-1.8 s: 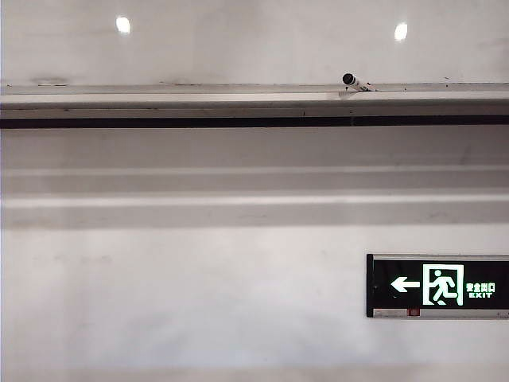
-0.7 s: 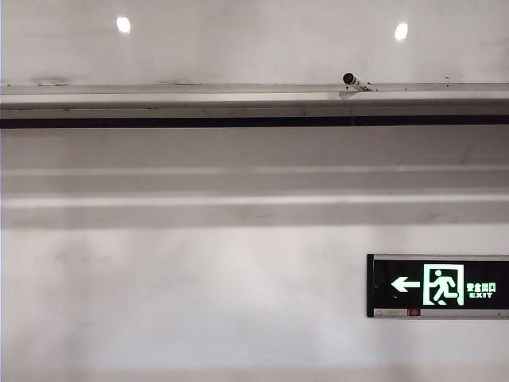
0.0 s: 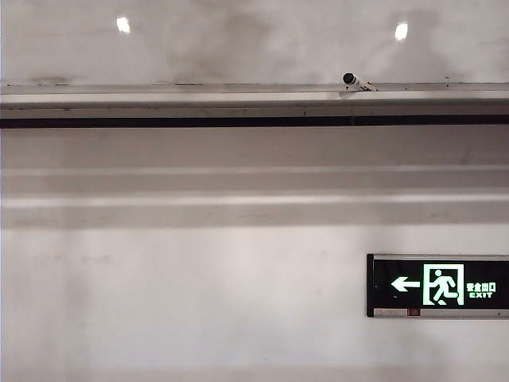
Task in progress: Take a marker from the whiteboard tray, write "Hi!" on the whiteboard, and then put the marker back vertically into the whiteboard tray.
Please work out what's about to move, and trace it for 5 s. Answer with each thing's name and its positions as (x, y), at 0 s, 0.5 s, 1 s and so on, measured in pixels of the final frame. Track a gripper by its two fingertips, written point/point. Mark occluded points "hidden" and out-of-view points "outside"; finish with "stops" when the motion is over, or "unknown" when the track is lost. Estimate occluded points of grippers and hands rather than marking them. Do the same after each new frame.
white marker with black ends: (362, 86) (362, 86) (362, 86) (362, 86) (362, 86) (362, 86) (362, 86) (363, 86) (375, 85) (382, 84) (392, 65)
robot's right gripper: outside outside outside outside/(377, 4) (318, 7)/(375, 21) (326, 35)/(383, 41) (335, 73)/(391, 74) (336, 86)/(392, 81) (355, 86)/(405, 81) (374, 86)/(387, 84) (381, 78)/(391, 76)

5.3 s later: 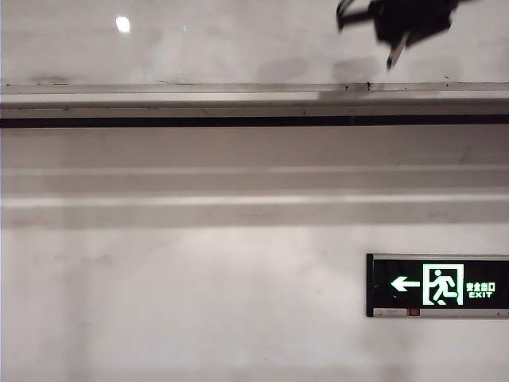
robot's right gripper: (390, 45)/(400, 44) outside outside outside outside outside outside outside outside outside outside

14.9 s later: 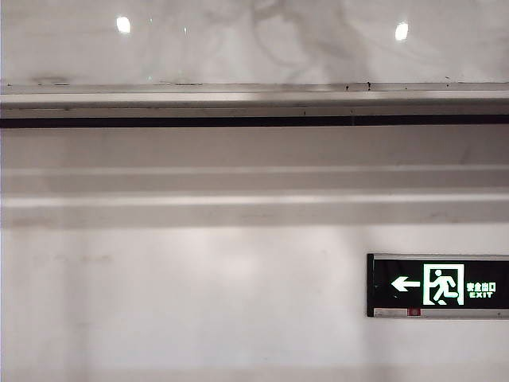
robot's right gripper: outside outside outside outside outside outside outside outside outside outside (372, 18)/(381, 19)

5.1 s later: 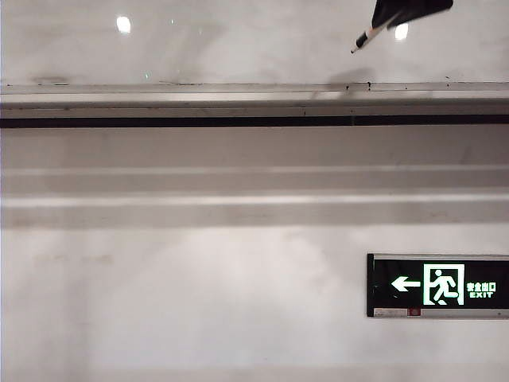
white marker with black ends: (379, 29) (384, 71) (381, 68) (385, 68) (382, 74) (377, 80) (375, 83) (372, 86) (367, 86) (362, 85) (357, 84)
robot's right gripper: (374, 26)/(382, 27) (375, 67)/(383, 68) (373, 65)/(381, 67) (376, 60)/(384, 61) (370, 79)/(377, 79) (368, 75)/(376, 76) (365, 80)/(373, 81) (362, 83)/(370, 84) (356, 82)/(374, 84) (350, 77)/(373, 81) (351, 39)/(374, 43)

